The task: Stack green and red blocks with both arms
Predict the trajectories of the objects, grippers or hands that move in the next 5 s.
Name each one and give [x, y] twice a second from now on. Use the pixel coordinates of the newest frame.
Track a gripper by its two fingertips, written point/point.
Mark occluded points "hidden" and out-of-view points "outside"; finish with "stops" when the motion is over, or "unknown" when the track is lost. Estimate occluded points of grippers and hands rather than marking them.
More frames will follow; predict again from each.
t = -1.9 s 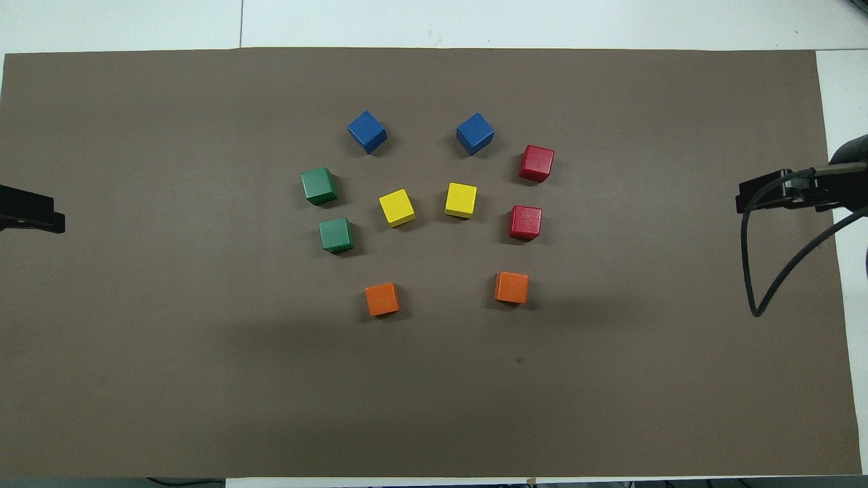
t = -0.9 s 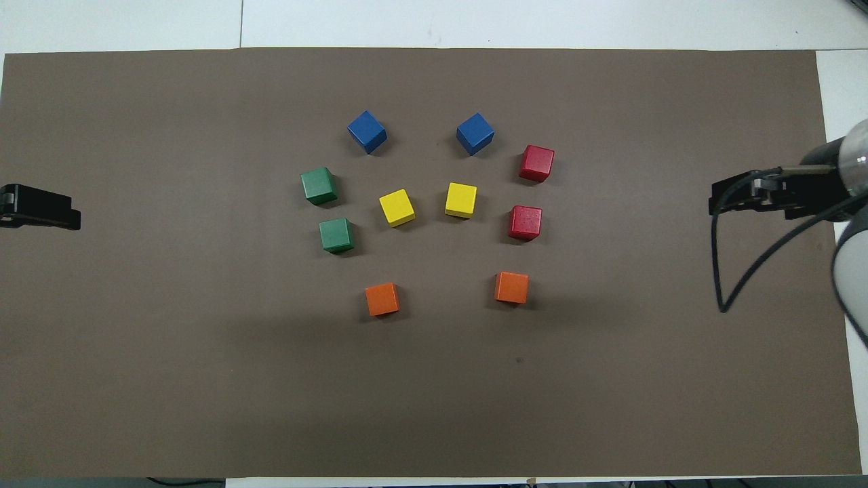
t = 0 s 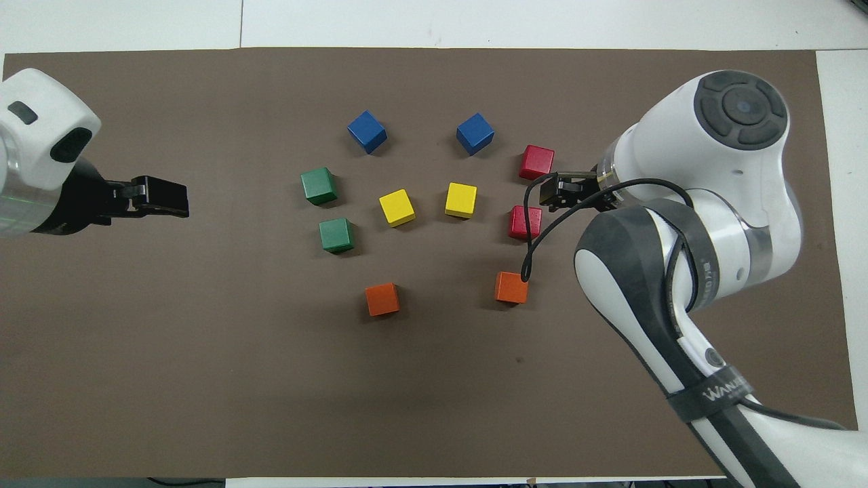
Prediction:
red block: [525, 222] [525, 222] [525, 222] [525, 222] [525, 222] [525, 222] [525, 222] [535, 220] [663, 199] [696, 209] [689, 213]
robot's left gripper: [180, 206]/[107, 215] [225, 208]/[157, 216] [289, 197]/[228, 206] [316, 189]/[259, 199] [337, 184]/[284, 194] [345, 187]/[292, 196] [345, 187]/[295, 199] [348, 191]/[302, 208] [354, 198]/[311, 221] [356, 209]/[314, 231] [358, 210]/[315, 232]
robot's right gripper: [613, 210]/[555, 204] [583, 213]/[528, 209] [562, 209]/[515, 203] [557, 205]/[508, 198] [553, 203]/[504, 196] [551, 209]/[504, 203] [549, 216]/[505, 210] [548, 218]/[520, 214] [684, 186]/[652, 188] [716, 198]/[685, 202] [705, 202]/[676, 205]

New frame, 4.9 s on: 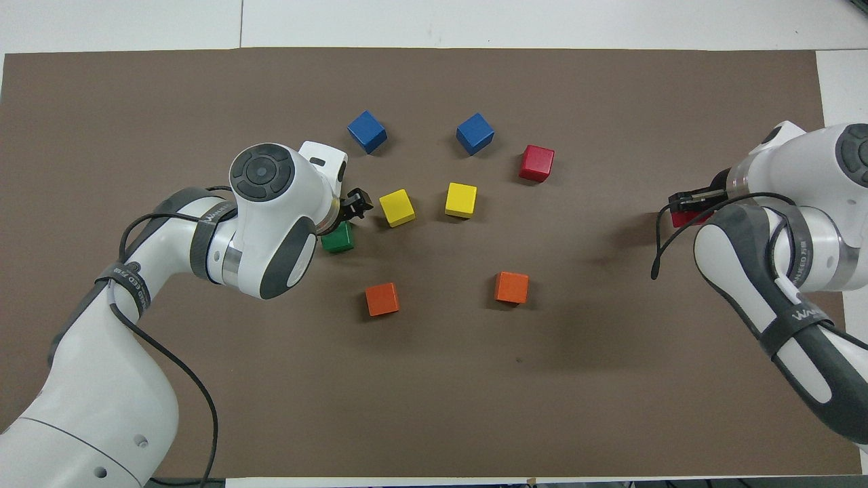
green block: [336, 236] [339, 236] [338, 235] [298, 218] [188, 217] [94, 232] [105, 251] [122, 267] [126, 273] stops
robot's left gripper: [357, 211]/[315, 232] [353, 211]/[320, 228] [349, 213]/[323, 224] [312, 196]/[284, 208] [204, 193]/[170, 202] [113, 210]/[79, 216] [120, 231]/[89, 238] [136, 246]/[107, 255] [140, 258]/[112, 267] [146, 255]/[99, 268] [141, 178]/[87, 192]
robot's right gripper: [706, 202]/[677, 205] [705, 203]/[676, 206] [703, 208]/[675, 210] [707, 211]/[679, 213] [702, 211]/[674, 213] [711, 211]/[668, 213] [727, 203]/[677, 206] [674, 174]/[615, 168] [598, 156]/[543, 148] [577, 147]/[528, 138] [558, 150]/[510, 140]

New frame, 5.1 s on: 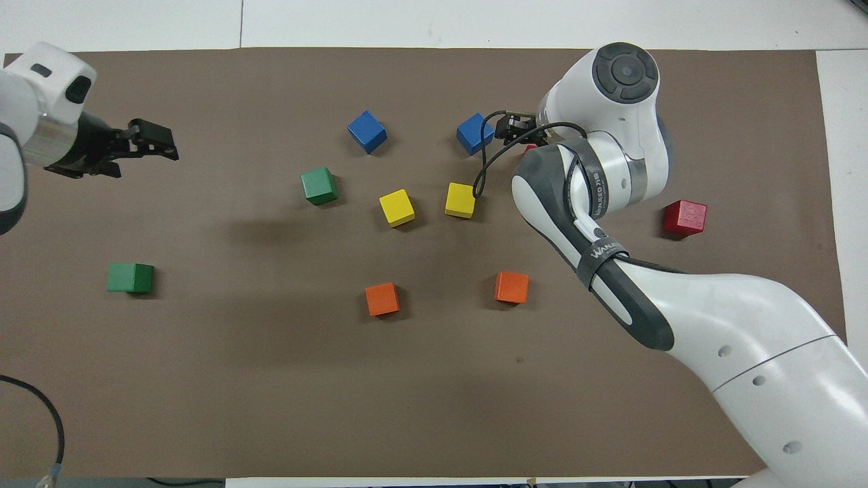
green block: [319, 186] [319, 186] [319, 186] [319, 186] [318, 186] [315, 186] [306, 182] [212, 184] [104, 217] [81, 246] [99, 259]
red block: [537, 163] [537, 163] [537, 163] [541, 161] [589, 156] [693, 166] [705, 190] [709, 200] [706, 204] [704, 210] [705, 211]
robot's left gripper: [170, 152]/[116, 169] [293, 154]/[244, 171] [316, 148]/[271, 165] [328, 161]/[283, 176] [333, 168]/[288, 181] [329, 174]/[297, 182] [329, 176]/[302, 183] [228, 161]/[196, 168] [101, 212]/[69, 215] [100, 236]/[70, 238] [115, 249]/[85, 251]
robot's right gripper: [556, 149]/[509, 139] [559, 148]/[513, 138] [560, 156]/[514, 147] [557, 164]/[519, 156] [595, 148]/[565, 144] [733, 171]/[700, 171] [722, 192]/[692, 191] [725, 196]/[695, 192] [720, 202]/[690, 196] [716, 211]/[687, 205] [723, 212]/[693, 206]

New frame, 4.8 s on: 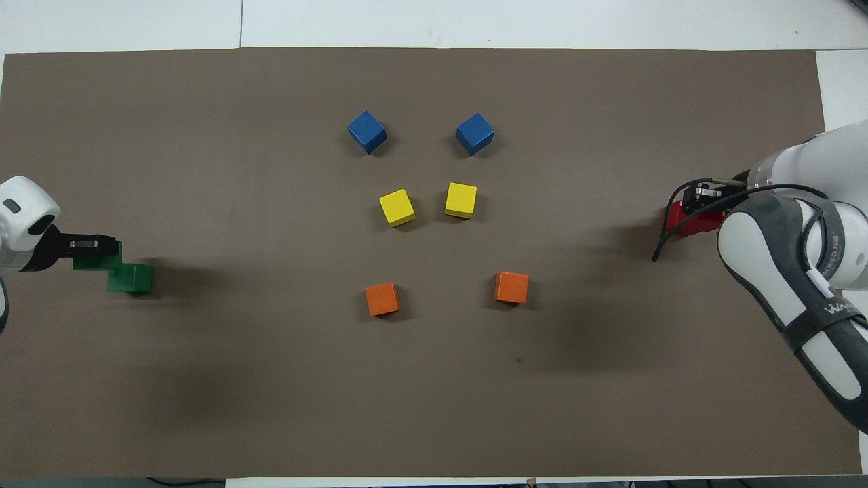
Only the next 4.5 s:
green block: [96, 256] [104, 264] [109, 270] stops
robot's left gripper: [111, 246]/[81, 247] [120, 255]/[91, 256] [121, 259]/[92, 261] [123, 262]/[90, 263] [123, 255]/[71, 256] [88, 194]/[26, 198] [69, 186]/outside [65, 213]/outside stops
robot's right gripper: [716, 213]/[687, 207] [723, 212]/[694, 206] [717, 213]/[688, 207] [714, 211]/[686, 205] [714, 211]/[685, 205] [714, 211]/[685, 205] [722, 213]/[679, 204] [726, 209]/[676, 199] [769, 185]/[709, 177] [815, 201]/[743, 206]

